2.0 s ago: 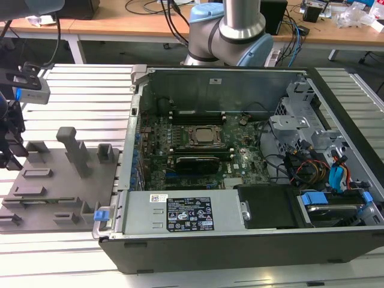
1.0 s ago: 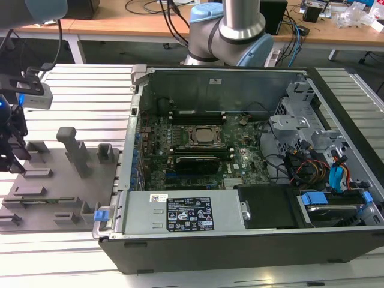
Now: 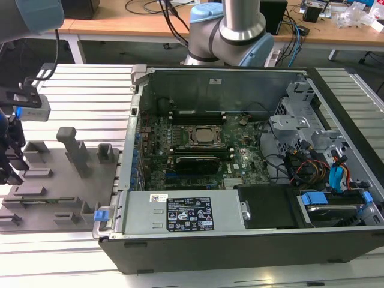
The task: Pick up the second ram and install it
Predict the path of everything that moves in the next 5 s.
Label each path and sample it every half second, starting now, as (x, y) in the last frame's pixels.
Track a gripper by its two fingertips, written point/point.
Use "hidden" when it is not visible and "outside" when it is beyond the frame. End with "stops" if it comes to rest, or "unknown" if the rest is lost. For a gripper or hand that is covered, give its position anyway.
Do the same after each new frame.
gripper: (27, 169)/(21, 183) (26, 176)/(20, 191) (28, 179)/(22, 194) (29, 183)/(23, 197) (33, 185)/(27, 199) (36, 187)/(30, 202) (39, 189)/(34, 204) (43, 191)/(37, 206) (46, 193)/(41, 207) (49, 194)/(45, 209) (49, 195)/(45, 208)

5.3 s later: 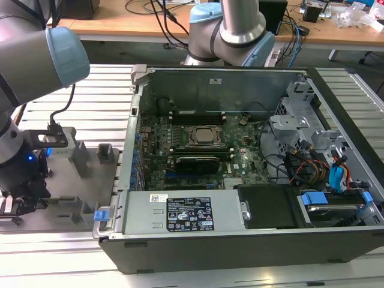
green RAM stick: (40, 202) (40, 202) (40, 202) (40, 202) (39, 200) (36, 198) (34, 195) (32, 193) (30, 191) (28, 188) (26, 186)
gripper: (49, 196)/(46, 207) (48, 199)/(46, 204) (47, 200)/(46, 203) (47, 200)/(46, 203) (46, 199)/(45, 201) (45, 196)/(43, 199) (43, 193)/(42, 197) (41, 191)/(40, 194) (39, 188)/(38, 191) (37, 186)/(36, 189) (35, 183)/(34, 186)

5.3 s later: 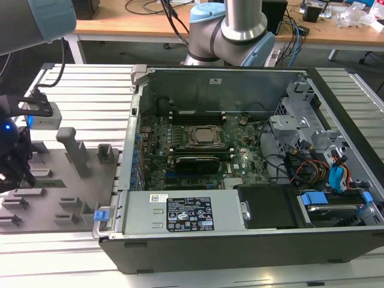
green RAM stick: (25, 184) (21, 180) (17, 175) (13, 171) (9, 166) (5, 160) (1, 154) (0, 149) (0, 143) (0, 133) (0, 122)
gripper: (34, 182)/(32, 185) (30, 177)/(29, 180) (26, 173)/(25, 176) (22, 168)/(21, 171) (19, 163)/(17, 166) (14, 158)/(13, 161) (9, 151)/(8, 154) (5, 146)/(4, 149) (1, 142)/(0, 145) outside outside

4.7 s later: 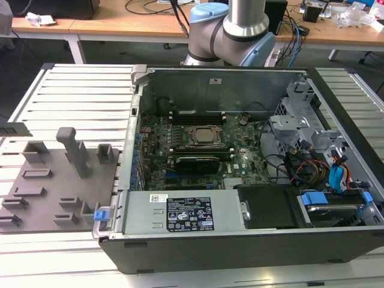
green RAM stick: (0, 130) (0, 119) (0, 112) (0, 103) (0, 95) (0, 92) (0, 88) (0, 84) (0, 80) (26, 82) (56, 84)
gripper: outside outside outside outside outside outside outside outside outside (29, 80)/(27, 84) (61, 81)/(59, 85)

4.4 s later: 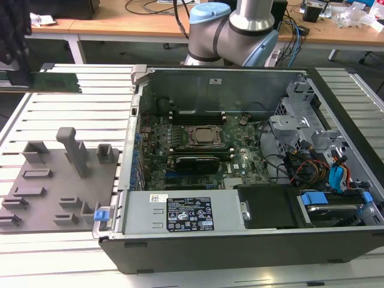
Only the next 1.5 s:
green RAM stick: (20, 82) (50, 83) (86, 85) (126, 86)
gripper: (23, 80)/(20, 83) (55, 81)/(53, 85) (92, 83)/(90, 86) (131, 85)/(130, 88)

